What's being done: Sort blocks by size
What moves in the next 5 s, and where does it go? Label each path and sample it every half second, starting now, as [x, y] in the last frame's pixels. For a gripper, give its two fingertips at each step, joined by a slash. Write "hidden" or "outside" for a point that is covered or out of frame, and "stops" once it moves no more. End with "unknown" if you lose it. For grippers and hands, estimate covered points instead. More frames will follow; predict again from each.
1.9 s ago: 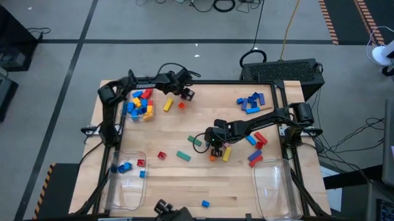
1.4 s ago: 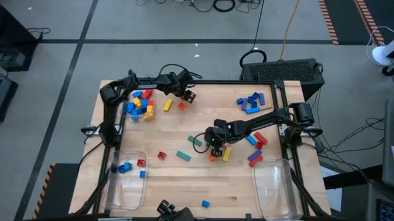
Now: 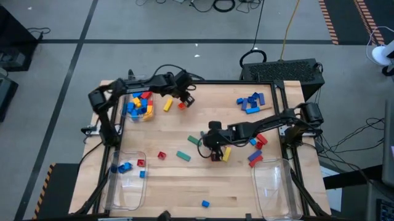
orange cube: [212, 158] [212, 158] hidden hidden hidden hidden [195, 161] [191, 161] stops
robot's left gripper: [183, 92]/[187, 96] [172, 114]/[175, 119] [149, 134]/[153, 139] [140, 148]/[143, 153] [129, 158]/[132, 164] [128, 160]/[132, 169] [134, 152]/[140, 165] [172, 151]/[171, 163] [187, 151]/[182, 161] [189, 152]/[186, 160] [189, 151]/[187, 157]
robot's right gripper: [205, 146]/[205, 144] [213, 160]/[211, 151] [212, 161]/[209, 151] [210, 161]/[208, 151] [209, 158]/[208, 150] [206, 158]/[206, 153] [198, 159]/[198, 154] [189, 168]/[187, 164] [185, 162]/[184, 157] stops

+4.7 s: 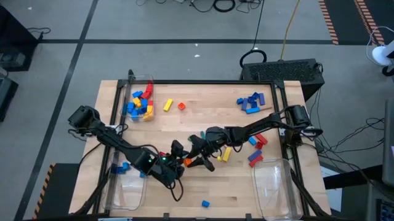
robot's left gripper: [190, 153]/[187, 159] [188, 151]/[186, 159] [190, 155]/[187, 163] [190, 157]/[188, 161] [184, 154]/[184, 158] [148, 160]/[150, 164] [134, 166]/[136, 171] [128, 158]/[132, 168] [129, 157]/[134, 167] stops
robot's right gripper: [186, 164]/[184, 159] [186, 163]/[184, 158] [186, 162]/[184, 158] [186, 163]/[184, 159] [186, 161]/[183, 153] [189, 154]/[189, 145] [190, 156]/[190, 147] [179, 160]/[179, 151] [168, 159]/[169, 150] [162, 161]/[163, 151] [162, 160]/[163, 151]

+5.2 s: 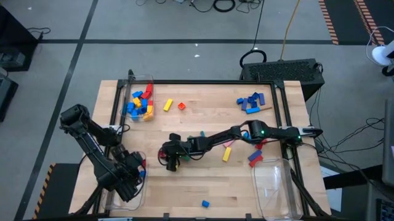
red cube: [162, 156] [163, 160] [162, 164] [162, 167] [161, 167] [161, 166] [161, 165] [161, 165] [161, 164] hidden hidden
robot's left gripper: [131, 156]/[137, 166] [147, 155]/[151, 166] [159, 158]/[158, 169] [162, 159]/[162, 168] [163, 161]/[163, 166] [165, 159]/[165, 169] [165, 160]/[165, 169] [165, 160]/[164, 166] [164, 160]/[164, 164] [142, 158]/[143, 162] [128, 166]/[129, 170]
robot's right gripper: [162, 157]/[162, 152] [162, 161]/[162, 156] [162, 168]/[161, 163] [161, 171]/[159, 166] [161, 170]/[159, 165] [159, 164]/[157, 159] [160, 168]/[159, 163] [161, 168]/[159, 164] [163, 168]/[160, 161] [173, 151]/[173, 142] [181, 156]/[181, 147]

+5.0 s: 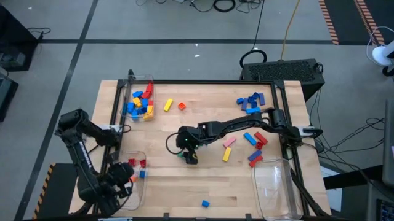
robot's left gripper: [128, 166]/[129, 170] [130, 166]/[133, 173] [135, 153]/[141, 163] [146, 137]/[152, 147] [154, 129]/[159, 139] [153, 127]/[159, 136] [152, 124]/[158, 133] [150, 120]/[155, 130] [152, 116]/[157, 124] [170, 107]/[172, 109] [178, 102]/[178, 102]
robot's right gripper: [181, 156]/[181, 147] [184, 151]/[184, 141] [201, 137]/[201, 127] [202, 118]/[205, 110] [190, 112]/[190, 104] [179, 106]/[180, 98] [175, 100]/[180, 94] [184, 109]/[189, 104] [190, 104]/[191, 99] [204, 83]/[204, 83] [214, 93]/[214, 93]

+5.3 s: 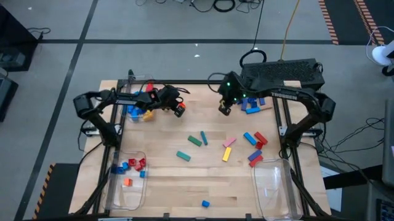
red-orange cube: [182, 106] [182, 106] hidden [183, 121] [183, 121] [184, 123] [184, 123] [175, 118] hidden hidden hidden
robot's left gripper: [179, 103]/[179, 103] [182, 104]/[182, 104] [186, 115]/[186, 115] [183, 115]/[186, 123] [182, 114]/[184, 126] [184, 117]/[185, 126] [183, 121]/[183, 126] [165, 121]/[167, 126] [141, 132]/[145, 137] [132, 151]/[136, 156] [129, 167]/[132, 172]
robot's right gripper: [220, 102]/[220, 102] [219, 105]/[219, 105] [218, 107]/[218, 107] [218, 113]/[218, 113] [216, 118]/[216, 118] [216, 119]/[216, 119] [215, 124]/[215, 124] [213, 124]/[213, 124] [213, 126]/[213, 126] [212, 128]/[212, 128] [212, 131]/[212, 131]

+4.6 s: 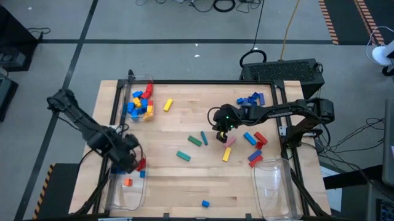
robot's left gripper: [130, 155]/[134, 160] [129, 168]/[133, 173] [130, 168]/[134, 173] [131, 170]/[135, 175] [132, 173]/[135, 178] [132, 173]/[137, 180] [134, 162]/[140, 172] [155, 138]/[161, 147] [171, 130]/[176, 139] [180, 120]/[185, 129] [181, 117]/[185, 126]
robot's right gripper: [212, 129]/[212, 129] [212, 131]/[212, 131] [212, 131]/[212, 131] [211, 132]/[211, 132] [211, 132]/[211, 132] [211, 132]/[211, 132] [212, 132]/[212, 132] [231, 109]/[231, 109] [240, 103]/[243, 100] [237, 104]/[244, 99] [238, 100]/[245, 95]

